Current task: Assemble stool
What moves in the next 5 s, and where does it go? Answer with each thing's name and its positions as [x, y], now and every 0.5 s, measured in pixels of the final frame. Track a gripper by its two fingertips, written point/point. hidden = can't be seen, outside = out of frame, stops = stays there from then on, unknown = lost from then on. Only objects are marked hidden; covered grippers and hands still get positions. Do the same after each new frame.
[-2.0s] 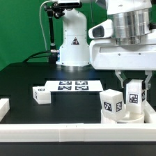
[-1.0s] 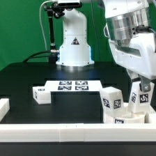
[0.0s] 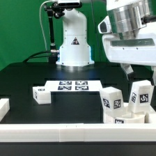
gripper: [134, 81]/[154, 84] [130, 82]/outside [132, 81]/outside [135, 84]/outside [137, 86]/[154, 78] [141, 87]/[145, 80] [145, 89]/[139, 83] [144, 92]/[131, 85] [139, 90]/[132, 87] [137, 90]/[134, 87] [133, 91]/[135, 87]

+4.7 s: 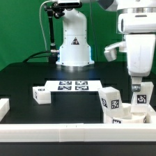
white tagged stool leg: [142, 98] [140, 99] [138, 100] [138, 100] [138, 101] [138, 101] [138, 100] [138, 100] [138, 100] stops
white tagged stool leg: [110, 102] [109, 100] [108, 99] [108, 99] [112, 103] [114, 104] [115, 104] [116, 105] [118, 106] stops
gripper: [136, 90]/[135, 87] [131, 91]/[136, 87] [129, 91]/[139, 88] [128, 90]/[141, 89] [131, 90]/[146, 90] [133, 90]/[148, 90] [137, 89]/[149, 90] [141, 89]/[148, 91] [142, 88]/[148, 91] [140, 77]/[155, 79] [137, 80]/outside

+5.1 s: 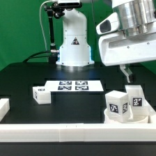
white tagged stool leg: [137, 101] [137, 101] [137, 101] [137, 101] [137, 101] [137, 101] [137, 101] [137, 101] [138, 101] [140, 101] [140, 101]
gripper: [136, 81]/outside [135, 81]/outside [135, 84]/outside [136, 85]/outside [138, 88]/[148, 81] [142, 93]/[140, 85] [141, 94]/[136, 87] [139, 93]/[137, 88] [136, 93]/[140, 89] [136, 92]/[146, 89] [134, 91]/[148, 90]

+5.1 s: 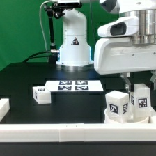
white tagged stool leg: [140, 101] [141, 101] [141, 101] [143, 102] [144, 102] [145, 101] [143, 101] [136, 100] stops
white tagged stool leg: [118, 107] [116, 107] [116, 106] [116, 106] [117, 106] [117, 102] [116, 99] [106, 99] stops
round white stool seat: [127, 118] [126, 118] [126, 118] [126, 118] [126, 118] [125, 115] [123, 113] [120, 114] stops
gripper: [133, 91]/[148, 90] [133, 91]/[148, 90] [134, 90]/[149, 91] [137, 90]/[150, 91] [141, 89]/[149, 92] [144, 88]/[149, 92] [149, 87]/[151, 91] [152, 85]/[152, 93] [133, 72]/[137, 78] [128, 73]/[137, 79] [100, 75]/[115, 79]

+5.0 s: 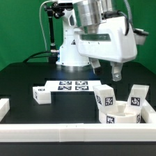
gripper: [100, 75]/[115, 79] [96, 76]/[115, 80] [85, 80]/[112, 79] [70, 82]/[97, 80] [41, 88]/[68, 86] [32, 90]/[58, 88] [14, 92]/[39, 91] [22, 93]/[46, 91] [32, 95]/[56, 91] [34, 97]/[58, 97] [35, 97]/[58, 96]

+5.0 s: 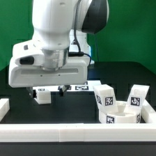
white tagged stool leg: [42, 95] [42, 95] [42, 95] [42, 95] [42, 95] hidden hidden [54, 82] [56, 81] [60, 77] [65, 73]
gripper: [35, 97]/[58, 96] [34, 96]/[57, 95] [34, 97]/[57, 95] [29, 97]/[51, 96] [28, 95]/[50, 94] [31, 95]/[49, 94] [35, 95]/[46, 94] [41, 85]/[52, 84] [50, 83]/[61, 83] [52, 80]/[64, 80] [58, 73]/[70, 72]

